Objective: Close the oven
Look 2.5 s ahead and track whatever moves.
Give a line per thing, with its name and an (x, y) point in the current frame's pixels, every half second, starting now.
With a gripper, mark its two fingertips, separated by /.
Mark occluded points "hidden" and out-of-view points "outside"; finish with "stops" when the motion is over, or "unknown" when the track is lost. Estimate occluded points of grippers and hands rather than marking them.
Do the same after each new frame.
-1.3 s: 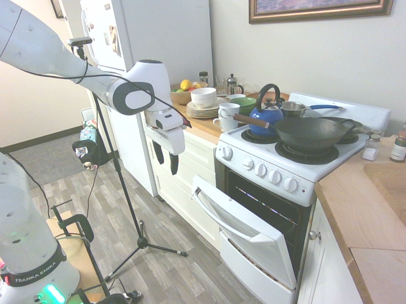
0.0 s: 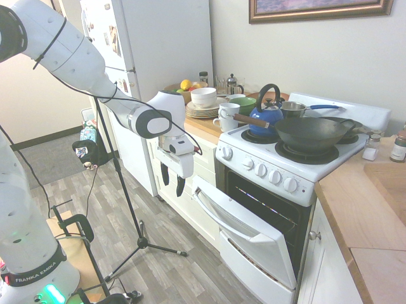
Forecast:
gripper: (180, 195)/(168, 184) (178, 198)/(167, 188) (186, 200)/(175, 191) (198, 203)/(186, 193) (214, 205)/(203, 196) (221, 200)/(210, 191)

